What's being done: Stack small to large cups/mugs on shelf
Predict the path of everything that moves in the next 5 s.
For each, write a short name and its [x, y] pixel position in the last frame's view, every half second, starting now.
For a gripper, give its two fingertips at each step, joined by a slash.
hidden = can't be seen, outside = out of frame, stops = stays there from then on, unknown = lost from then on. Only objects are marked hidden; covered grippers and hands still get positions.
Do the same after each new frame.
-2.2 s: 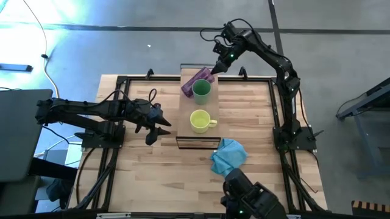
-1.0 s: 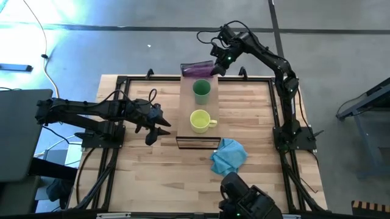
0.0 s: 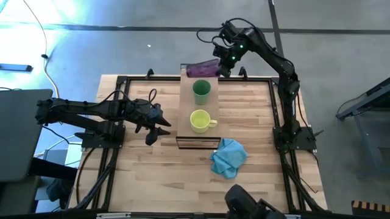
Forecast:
purple translucent cup: [203, 69] [206, 72] [208, 69] [215, 66] [230, 79] [241, 86] [249, 105] [251, 114] [252, 119] stops
robot's right gripper: [216, 74]/[216, 74] [218, 78]/[218, 78] [221, 76]/[221, 76] [227, 73]/[227, 73] [240, 86]/[240, 86] [250, 93]/[250, 93] [255, 110]/[255, 110] [258, 120]/[258, 120] [257, 124]/[257, 124] [258, 123]/[258, 123] [260, 128]/[260, 128]

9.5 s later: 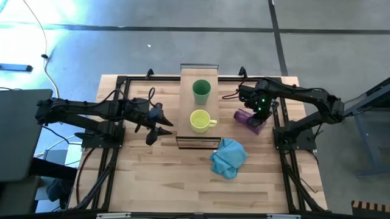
robot's right gripper: [260, 125]/[262, 123] [262, 119]/[263, 117] [267, 122]/[268, 118] [265, 118]/[269, 116] [259, 116]/[263, 116] [260, 124]/[264, 125] [262, 122]/[266, 123] [263, 124]/[267, 126] [261, 126]/[265, 127] [255, 126]/[259, 127] [254, 126]/[258, 128]

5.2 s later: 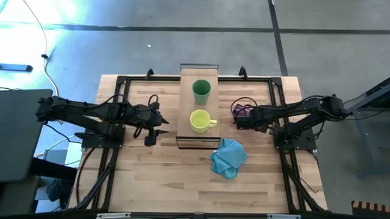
robot's right gripper: [255, 125]/[259, 127] [256, 126]/[261, 127] [253, 131]/[257, 132] [258, 126]/[262, 126] [251, 126]/[255, 126] [252, 121]/[255, 118] [266, 108]/[269, 106] [263, 112]/[266, 110] [260, 120]/[263, 118] [264, 125]/[267, 121] [260, 128]/[263, 122]

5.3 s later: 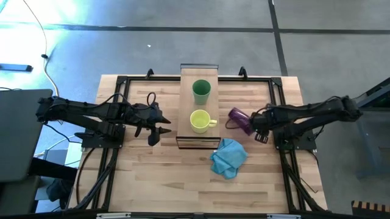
purple translucent cup: [242, 121] [240, 118] [238, 115] [236, 113] [238, 120] [239, 127] [241, 134] [242, 137] [248, 149] [253, 165] [250, 181]
robot's right gripper: [259, 127]/[261, 121] [260, 125]/[262, 119] [253, 121]/[255, 115] [249, 117]/[249, 117] [254, 124]/[254, 123] [256, 130]/[256, 130] [256, 132]/[256, 132] [256, 135]/[256, 135] [260, 149]/[260, 149] [266, 167]/[266, 167] [262, 180]/[262, 180]

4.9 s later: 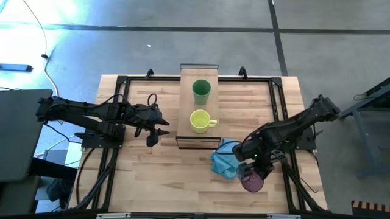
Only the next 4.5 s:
purple translucent cup: [251, 179] [246, 189] [241, 194] stops
robot's right gripper: [263, 179]/[263, 179] [258, 188]/[258, 188] [252, 193]/[252, 193] [250, 193]/[250, 193] [247, 193]/[247, 193] [245, 194]/[245, 194] [246, 196]/[248, 195] [246, 193]/[249, 191] stops

